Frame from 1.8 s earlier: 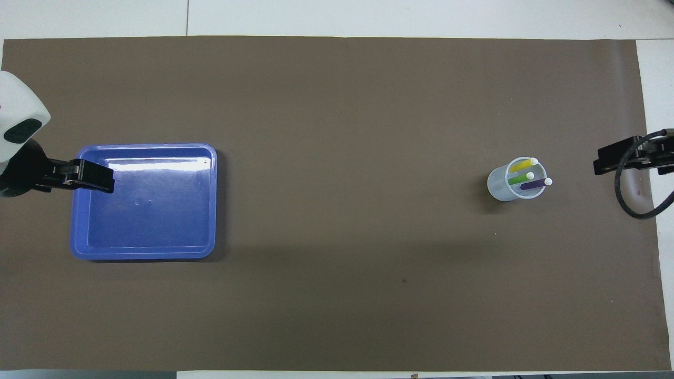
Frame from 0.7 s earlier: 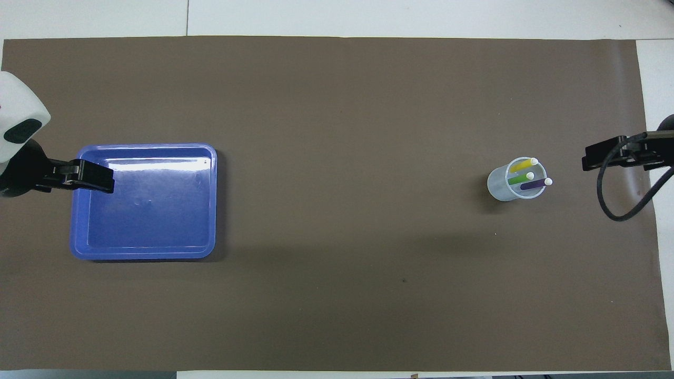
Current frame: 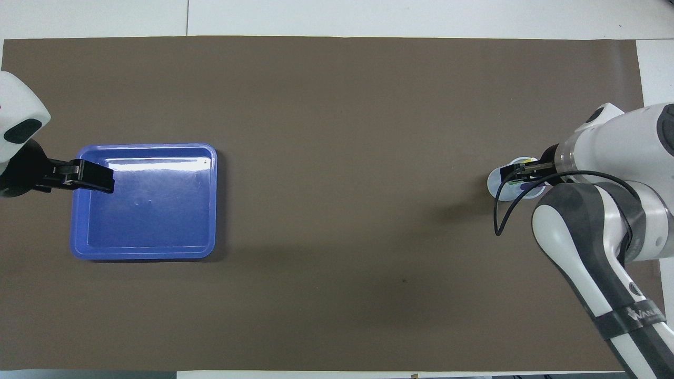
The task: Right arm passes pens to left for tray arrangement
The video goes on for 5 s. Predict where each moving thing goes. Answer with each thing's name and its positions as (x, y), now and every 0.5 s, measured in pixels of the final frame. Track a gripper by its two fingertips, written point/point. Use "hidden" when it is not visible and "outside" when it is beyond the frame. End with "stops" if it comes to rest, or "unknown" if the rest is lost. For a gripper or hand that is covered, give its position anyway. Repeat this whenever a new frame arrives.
green pen: (517, 180) (517, 180) (517, 180) (517, 180) (539, 174) (489, 176) (417, 181) (343, 205) (284, 224) (263, 230) (257, 233)
robot's left gripper: (107, 185)/(48, 185) (107, 185)/(48, 185) (107, 185)/(48, 185) (107, 185)/(48, 185) (107, 186)/(49, 186) (130, 171)/(83, 196) (157, 135)/(138, 189) (199, 129)/(194, 192) (229, 169)/(241, 233) (248, 198)/(260, 260) (253, 208)/(263, 258)
robot's right gripper: (545, 171)/(507, 174) (539, 174)/(504, 179) (533, 175)/(509, 178) (529, 174)/(521, 175) (559, 169)/(550, 169) (554, 170)/(545, 170) (458, 178)/(451, 173) (377, 207)/(370, 201) (310, 229)/(304, 221) (296, 237)/(290, 228) (292, 238)/(286, 229)

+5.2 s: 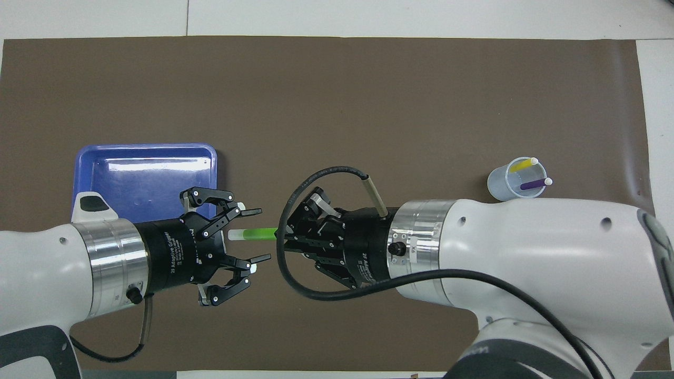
green pen: (256, 234) (256, 234) (256, 234) (256, 229) (235, 221) (199, 223) (171, 218) (160, 201) (175, 193) (178, 191) (183, 190)
robot's left gripper: (255, 211)/(264, 253) (256, 215)/(263, 248) (258, 226)/(261, 238) (252, 222)/(254, 234) (217, 208)/(219, 220) (191, 207)/(188, 216) (171, 200)/(164, 204) (164, 185)/(156, 186) (180, 181)/(173, 182) (183, 182)/(176, 182) (186, 180)/(170, 182)
robot's right gripper: (292, 238)/(286, 229) (292, 238)/(286, 229) (293, 236)/(287, 227) (322, 233)/(303, 205) (437, 205)/(395, 174) (538, 184)/(494, 176) (575, 182)/(535, 188) (573, 181)/(537, 194) (567, 178)/(534, 191) (560, 178)/(532, 189) (547, 182)/(540, 185)

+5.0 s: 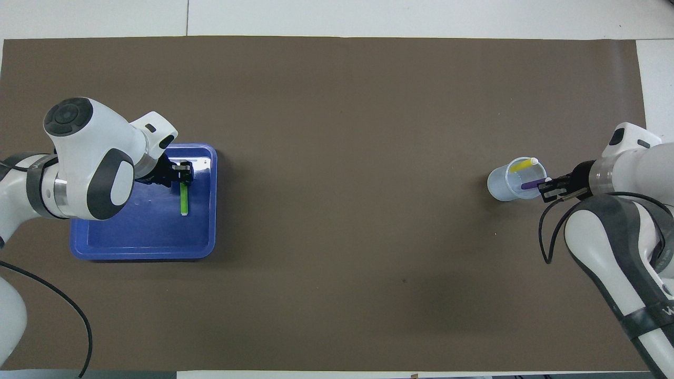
purple pen: (532, 184) (540, 181) (546, 180) (469, 178) (378, 173) (328, 168) (277, 170) (239, 200) (223, 227) stops
robot's left gripper: (187, 180)/(170, 182) (194, 178)/(157, 181) (179, 178)/(139, 183) (177, 175)/(138, 201) (183, 162)/(164, 217) (167, 153)/(179, 219) (202, 196)/(230, 265) (231, 215)/(258, 279) (208, 195)/(237, 256) (213, 200)/(235, 259) (217, 204)/(235, 253)
robot's right gripper: (547, 182)/(541, 185) (563, 179)/(556, 182) (568, 178)/(560, 182) (500, 177)/(492, 179) (404, 178)/(396, 175) (348, 176)/(342, 168) (290, 178)/(286, 167) (257, 195)/(254, 183) (252, 235)/(246, 225) stops

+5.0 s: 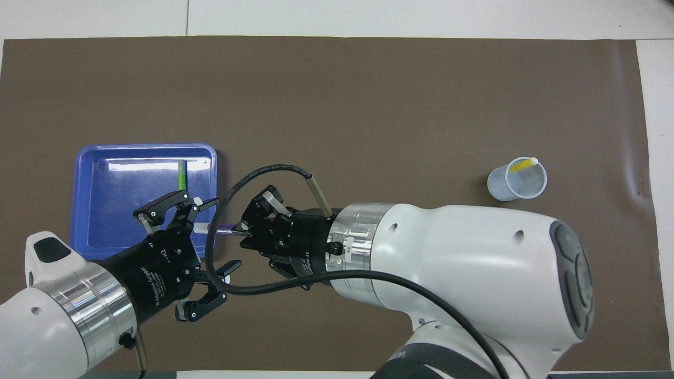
purple pen: (221, 230) (221, 230) (220, 229) (216, 219) (191, 208) (165, 211) (141, 208) (138, 201) (154, 200) stops
robot's left gripper: (216, 203)/(235, 256) (219, 211)/(229, 236) (223, 218)/(227, 229) (209, 209)/(214, 219) (183, 195)/(184, 205) (150, 195)/(146, 202) (130, 190)/(123, 192) (147, 187)/(140, 189) (155, 189)/(142, 192) (163, 186)/(127, 193) (154, 182)/(117, 190)
robot's right gripper: (250, 236)/(244, 226) (250, 236)/(244, 226) (250, 235)/(244, 226) (299, 239)/(268, 204) (431, 194)/(384, 170) (505, 166)/(456, 161) (545, 162)/(502, 165) (563, 161)/(521, 168) (558, 158)/(518, 164) (553, 157)/(515, 163) (541, 160)/(520, 164)

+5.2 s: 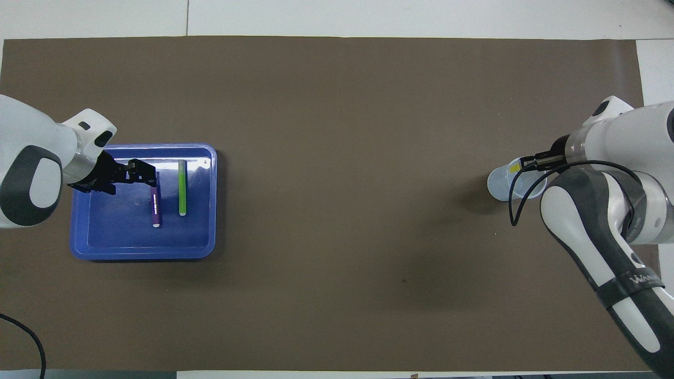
yellow pen: (520, 166) (525, 167) (554, 178) (527, 174) (465, 163) (384, 146) (294, 154) (270, 160) (266, 159) (261, 162) (257, 165)
robot's left gripper: (145, 178)/(106, 187) (154, 169)/(115, 199) (178, 169)/(154, 219) (172, 171)/(159, 227) (167, 163)/(160, 221) (174, 146)/(184, 209) (217, 137)/(239, 200) (242, 145)/(261, 207) (244, 142)/(264, 200) (241, 132)/(263, 189) (247, 135)/(265, 185)
robot's right gripper: (535, 161)/(525, 163) (543, 161)/(535, 163) (588, 172)/(579, 174) (536, 169)/(528, 167) (480, 160)/(474, 153) (411, 149)/(408, 138) (326, 159)/(323, 147) (296, 169)/(293, 157) (296, 167)/(294, 155) (287, 170)/(285, 159) (281, 172)/(279, 161)

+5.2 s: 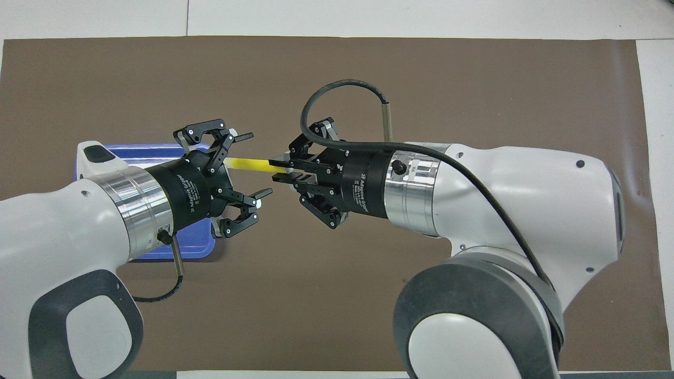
yellow pen: (256, 165) (256, 165) (256, 166) (256, 171) (254, 172) (254, 172) (248, 169) (202, 169) (142, 193) (115, 205) (117, 203)
robot's left gripper: (249, 136)/(266, 186) (254, 145)/(268, 191) (254, 152)/(266, 190) (253, 159)/(258, 175) (253, 161)/(257, 174) (253, 161)/(257, 174) (248, 158)/(251, 170) (206, 157)/(208, 169) (137, 186)/(133, 193) (119, 199)/(111, 202) (117, 203)/(110, 204)
robot's right gripper: (281, 172)/(279, 161) (281, 172)/(279, 161) (281, 172)/(278, 161) (279, 177)/(277, 166) (280, 177)/(277, 166) (279, 176)/(277, 165) (294, 191)/(280, 143) (404, 171)/(377, 124) (569, 153)/(526, 131) outside/(619, 149) outside/(618, 162)

